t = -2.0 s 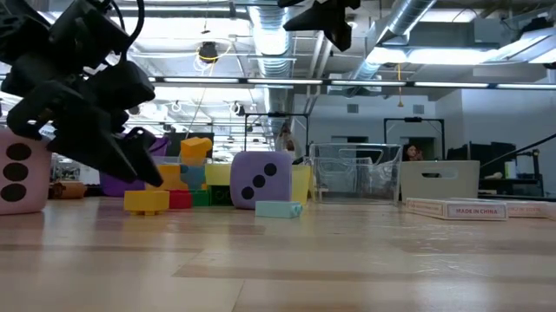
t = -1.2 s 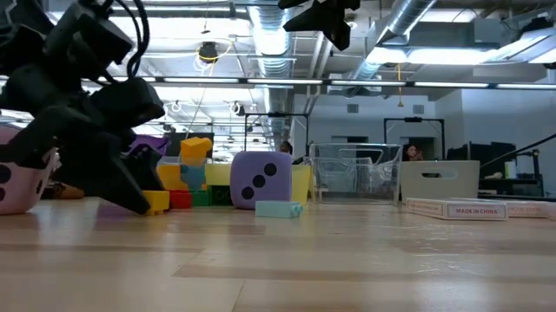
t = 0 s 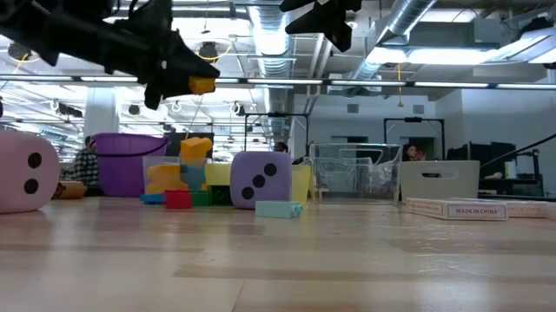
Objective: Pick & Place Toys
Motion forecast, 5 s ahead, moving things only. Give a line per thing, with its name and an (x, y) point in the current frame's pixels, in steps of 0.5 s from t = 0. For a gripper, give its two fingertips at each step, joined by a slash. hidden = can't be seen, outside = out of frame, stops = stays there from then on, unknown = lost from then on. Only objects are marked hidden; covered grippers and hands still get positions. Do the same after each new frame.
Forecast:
yellow building block: (200, 84) (234, 86) hidden hidden hidden hidden hidden hidden hidden hidden hidden
robot's left gripper: (215, 87)/(219, 76) (244, 88)/(252, 82) (262, 107)/(275, 99) (236, 74)/(245, 66) (78, 115)/(97, 109) (59, 141)/(76, 150) (64, 154)/(78, 169) (66, 158)/(77, 170) (70, 166)/(81, 178) (69, 181)/(79, 194) (71, 190)/(82, 199)
robot's right gripper: (281, 11)/(285, 30) (276, 2)/(280, 23) outside/(281, 17) outside/(281, 16) (276, 7)/(280, 26) (276, 11)/(280, 30) (277, 2)/(280, 22) stops

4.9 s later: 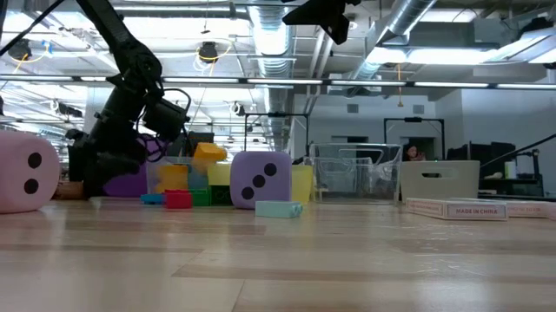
brown building block: (69, 190) (89, 192) (86, 192) (83, 192) (80, 192) (79, 192) (79, 192) (80, 192) (111, 162) (148, 125) (186, 88)
yellow plastic bin: (261, 184) (275, 185) stops
clear plastic bin: (356, 173) (372, 173) stops
robot's left gripper: (72, 188)/(82, 198) (72, 197)/(87, 198) (87, 181)/(102, 182) (95, 146)/(110, 144) (83, 163)/(94, 167) (72, 178)/(79, 186) (67, 186)/(73, 195) (72, 189)/(77, 196) (79, 190)/(84, 194) (91, 154)/(97, 154) (188, 94)/(195, 86)

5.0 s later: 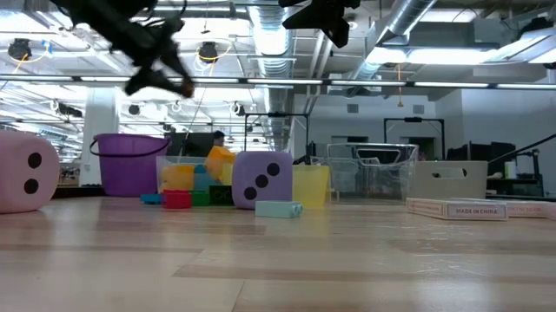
brown building block: (186, 88) (241, 140) hidden hidden hidden hidden hidden hidden hidden hidden hidden
robot's left gripper: (188, 94)/(195, 86) (243, 141)/(251, 132) (249, 141)/(264, 117) (225, 138)/(240, 122) (195, 127)/(210, 121) (174, 105)/(172, 89) (172, 125)/(151, 121) (193, 167)/(159, 172) (194, 190)/(154, 200) (195, 195)/(161, 205) (178, 201)/(140, 208)
robot's right gripper: (280, 6)/(283, 26) (279, 6)/(283, 26) (279, 6)/(283, 26) (279, 6)/(283, 26) (280, 6)/(283, 26) (280, 6)/(283, 26) (281, 8)/(285, 27) (284, 10)/(287, 30) (290, 16)/(294, 36) stops

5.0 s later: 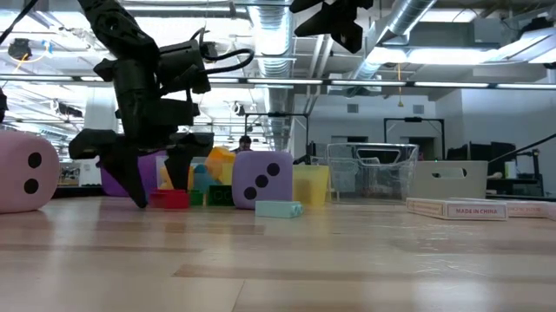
red building block: (170, 199) (160, 199) (184, 152) (239, 60) (242, 105) (244, 105) hidden hidden hidden hidden hidden
robot's left gripper: (178, 201)/(140, 208) (166, 204)/(151, 206) (192, 158)/(179, 159) (242, 67)/(242, 64) (242, 107)/(248, 107) (233, 109)/(239, 109) (252, 116)/(259, 113) (258, 101)/(266, 86) (229, 94)/(224, 74) (226, 104)/(217, 87) (206, 165)/(208, 163)
robot's right gripper: (291, 14)/(296, 35) (289, 11)/(294, 32) (287, 8)/(292, 30) outside/(283, 17) outside/(280, 12) outside/(280, 13) outside/(280, 18) stops

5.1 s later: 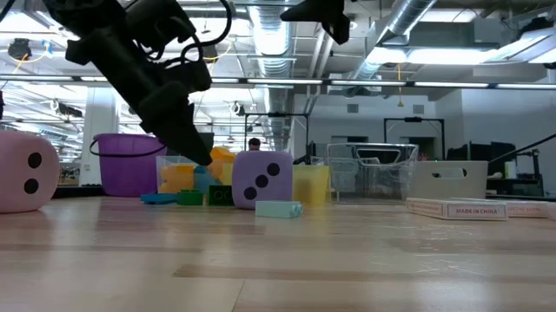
dark green building block: (222, 195) (222, 195) (222, 195) (222, 195) (222, 195) (222, 195) (221, 195) (223, 190) (232, 178) (240, 167) (245, 167)
small green building block: (190, 198) (190, 198) (190, 198) (188, 198) (185, 198) (182, 198) stops
purple foam die: (262, 180) (262, 180) (262, 180) (262, 180) (262, 180) (262, 180) (263, 180) (266, 180) (272, 180) (277, 180) (281, 180)
robot's left gripper: (206, 163)/(210, 163) (207, 163)/(216, 164) (212, 177)/(224, 178) (210, 190)/(221, 194) (210, 195)/(224, 198) (212, 195)/(222, 197) (225, 185)/(233, 186) (223, 204)/(231, 205) (236, 168)/(239, 166) (245, 122)/(250, 119) (252, 124)/(263, 114)

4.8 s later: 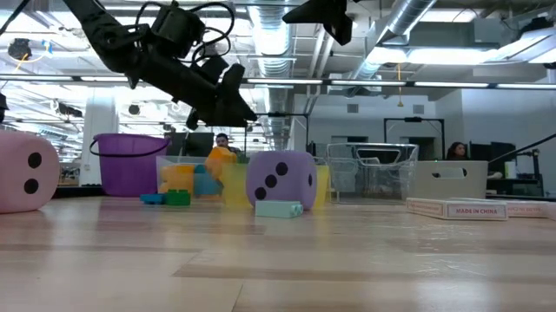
dark green building block: (245, 160) (245, 176) (246, 193) stops
small green building block: (178, 198) (178, 198) (178, 198) (178, 198) (177, 198) (177, 198) (176, 198) (173, 198) (189, 177) (219, 142) (249, 107)
robot's left gripper: (248, 124)/(257, 118) (241, 127)/(243, 112) (196, 146)/(181, 145) (190, 181)/(170, 183) (185, 194)/(164, 200) (181, 197)/(160, 202) (170, 201)/(149, 205) (175, 199)/(150, 204) (182, 197)/(158, 201) (177, 197)/(165, 199) (250, 109)/(247, 107)

